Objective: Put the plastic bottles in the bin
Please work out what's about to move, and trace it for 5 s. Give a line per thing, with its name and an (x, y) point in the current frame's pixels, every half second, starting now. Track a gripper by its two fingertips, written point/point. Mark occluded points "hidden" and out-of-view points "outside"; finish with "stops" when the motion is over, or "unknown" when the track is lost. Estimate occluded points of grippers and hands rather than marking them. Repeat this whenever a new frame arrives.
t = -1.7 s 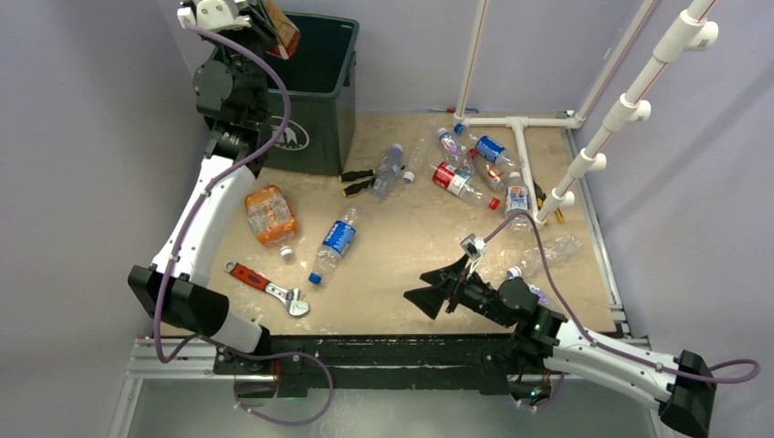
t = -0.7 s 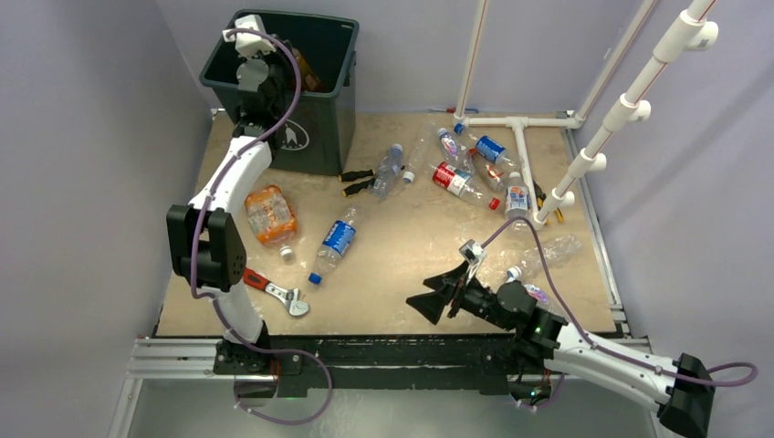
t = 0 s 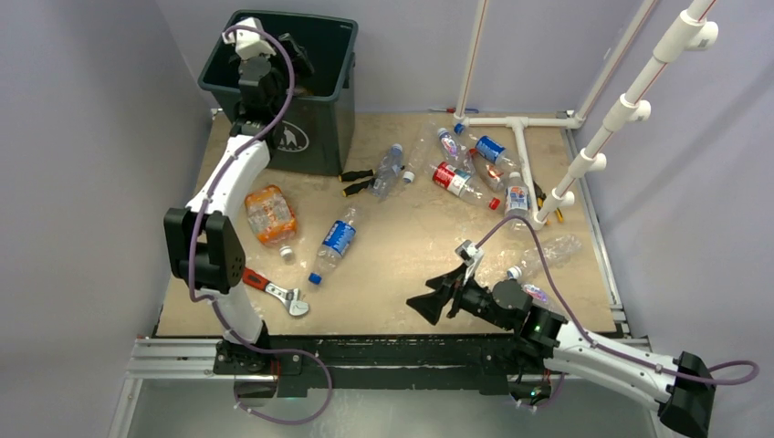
clear Pepsi bottle with blue label: (336, 243) (336, 243) (336, 243) (336, 243) (339, 242) (349, 238) (391, 229) (446, 219) (473, 219) (471, 215) (469, 214)
robot's left gripper: (268, 62)/(301, 49) (184, 83)/(220, 53) (243, 213)/(272, 187) (289, 255)/(315, 239) (306, 277)/(331, 263) (329, 281)/(337, 277) (351, 289)/(353, 288) (342, 280)/(352, 277) stops
robot's right gripper: (407, 300)/(425, 283) (407, 288)/(425, 275) (396, 293)/(415, 280) (393, 291)/(411, 277) (393, 291)/(410, 279) (392, 291)/(410, 279) (394, 285)/(413, 275) (408, 269)/(429, 268) (407, 242)/(437, 243) (438, 221)/(473, 227) (453, 208)/(488, 215)

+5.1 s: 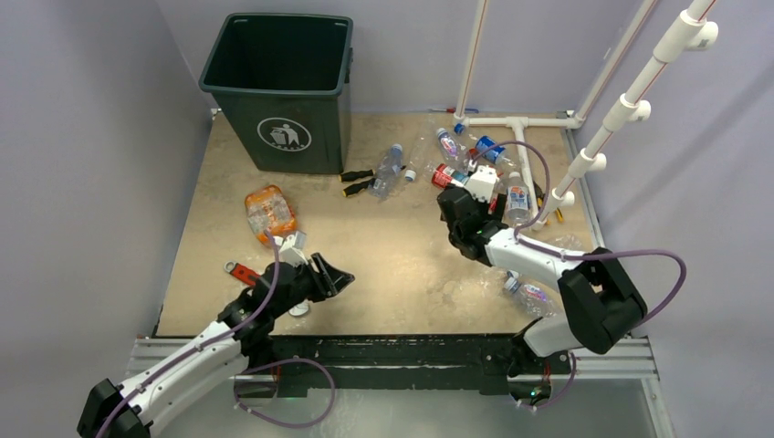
clear Pepsi bottle with blue label: (469, 213) (463, 218) (454, 224) (450, 225) (442, 230) (440, 232) (425, 233) (413, 238) (408, 248) (403, 258) (388, 261)
robot's left gripper: (341, 279)/(352, 276) (340, 281)/(351, 279) (340, 283)/(351, 280) (340, 285)/(351, 282) (340, 285)/(351, 282) (336, 286)/(347, 283) (328, 248)/(349, 246) (323, 203)/(344, 216) (378, 197)/(390, 218) (384, 198)/(390, 221) (382, 209)/(384, 219)
robot's right gripper: (458, 204)/(493, 211) (452, 210)/(486, 216) (438, 211)/(470, 218) (435, 217)/(468, 221) (426, 231)/(458, 232) (424, 239)/(453, 239) (411, 245)/(428, 241) (405, 262)/(413, 248) (403, 273)/(406, 256) (393, 276)/(395, 259) (380, 280)/(381, 262)

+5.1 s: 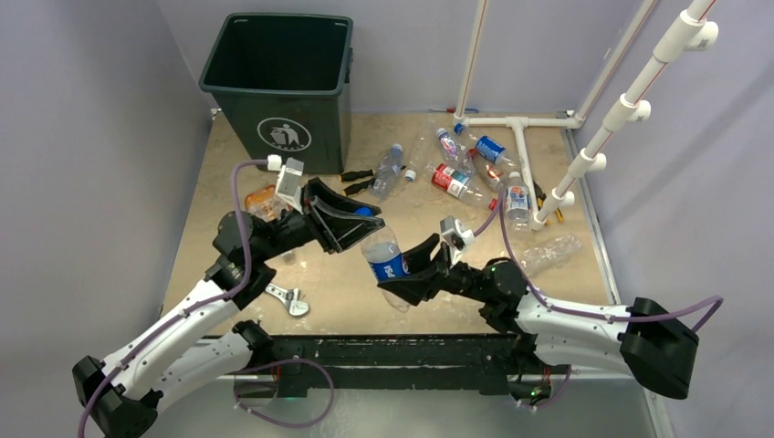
clear Pepsi bottle with blue label: (386, 261) (377, 261) (339, 190) (312, 99) (304, 56) (305, 59) (306, 62) hidden hidden hidden hidden
robot's left gripper: (380, 209)/(383, 219) (365, 209)/(369, 219) (306, 139)/(318, 146) (273, 51)/(292, 51) outside outside (268, 20)/(283, 19) (281, 31)/(294, 29) (259, 38)/(297, 27) (191, 122)/(221, 95) (247, 250)/(273, 223)
robot's right gripper: (379, 280)/(380, 262) (372, 285)/(374, 251) (404, 288)/(407, 255) (394, 292)/(406, 272) (390, 303)/(401, 284) (392, 304)/(401, 285) (389, 306)/(400, 287) (392, 297)/(406, 277) (398, 295)/(412, 276) (400, 291)/(415, 272) (398, 293)/(417, 281)

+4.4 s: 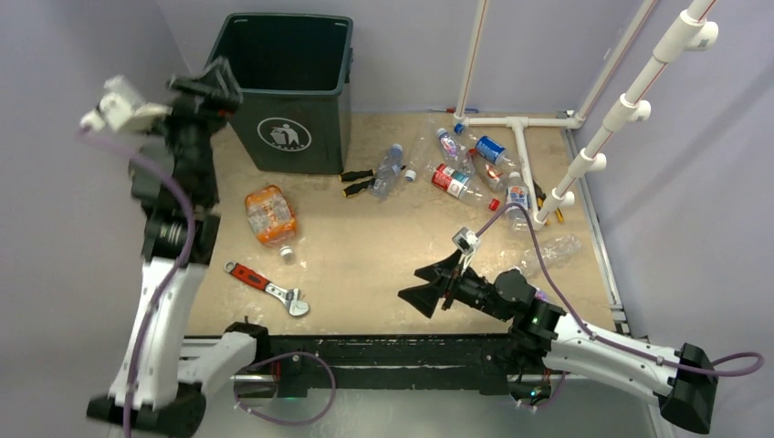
wide orange-label bottle with white cap: (272, 219) (272, 219) (272, 219) (272, 219) (272, 218) (272, 218) (309, 231) (351, 245) (374, 255) (391, 262) (408, 270)
robot's left gripper: (190, 87)/(222, 59) (241, 243)/(268, 216) (267, 281)/(291, 253) (272, 277)/(298, 253) (271, 265)/(291, 250) (276, 258)/(290, 247) (285, 261)/(294, 254) (330, 281)/(339, 279) (381, 290)/(391, 296) (369, 289)/(378, 297) (370, 292)/(379, 301)
robot's right gripper: (399, 291)/(414, 272) (399, 293)/(417, 281) (398, 291)/(416, 279) (396, 292)/(414, 280) (400, 293)/(416, 281) (400, 294)/(417, 282) (399, 294)/(417, 282) (394, 284)/(412, 268) (398, 241)/(427, 234) (427, 223)/(460, 223) (421, 228)/(452, 225)

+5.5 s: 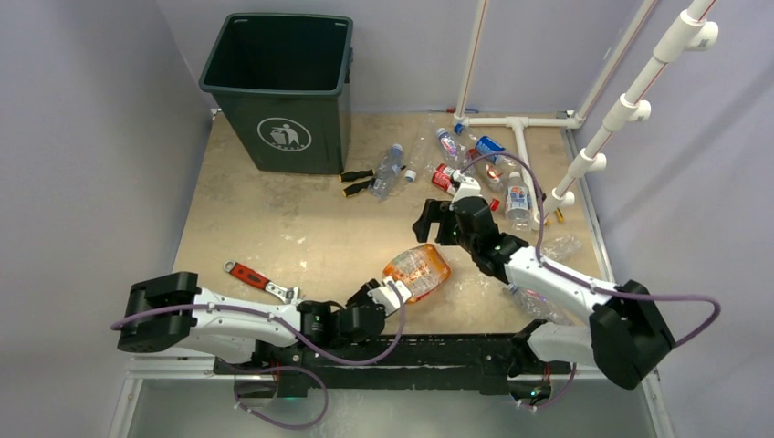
wide orange-label bottle with white cap: (414, 275) (409, 277) (408, 276) (410, 281) (411, 262) (415, 253) (416, 252) (417, 252) stops
robot's left gripper: (375, 290)/(384, 300) (364, 273)/(395, 297) (396, 330)/(408, 347) (388, 308)/(395, 312) (380, 272)/(387, 274) (369, 255)/(389, 257) (380, 251)/(402, 253) (394, 252)/(405, 253) (391, 259)/(400, 258) (377, 252)/(395, 252) (362, 231)/(382, 240)
robot's right gripper: (415, 225)/(445, 225) (408, 228)/(438, 228) (400, 227)/(428, 228) (407, 239)/(430, 239) (417, 251)/(438, 254) (418, 250)/(443, 256) (417, 240)/(443, 247) (413, 251)/(434, 255) (410, 259)/(423, 261) (418, 253)/(428, 246) (428, 266)/(434, 247)

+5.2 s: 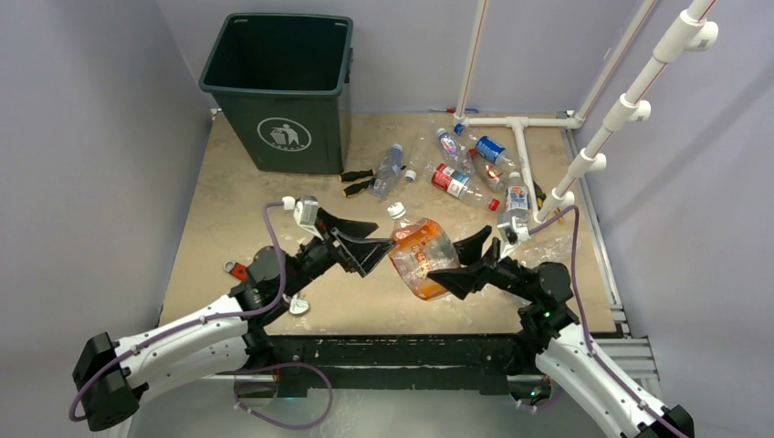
wide orange-label bottle with white cap: (423, 255) (424, 259) (425, 261) (424, 256) (384, 200) (339, 90) (302, 45) (281, 51) (275, 73) (271, 82) (271, 82)
robot's left gripper: (377, 223)/(393, 239) (401, 213)/(413, 229) (408, 213)/(414, 224) (415, 213)/(418, 219) (371, 154)/(381, 161) (307, 22)/(328, 23) outside (261, 1)/outside (265, 34)/(304, 25) (237, 89)/(276, 75) (278, 216)/(316, 212)
robot's right gripper: (428, 271)/(433, 249) (431, 276)/(433, 253) (432, 278)/(434, 254) (432, 280)/(434, 255) (441, 273)/(443, 240) (428, 279)/(435, 264) (426, 285)/(432, 273) (425, 283)/(431, 269) (424, 286)/(435, 272) (421, 259)/(439, 255) (409, 220)/(437, 220)

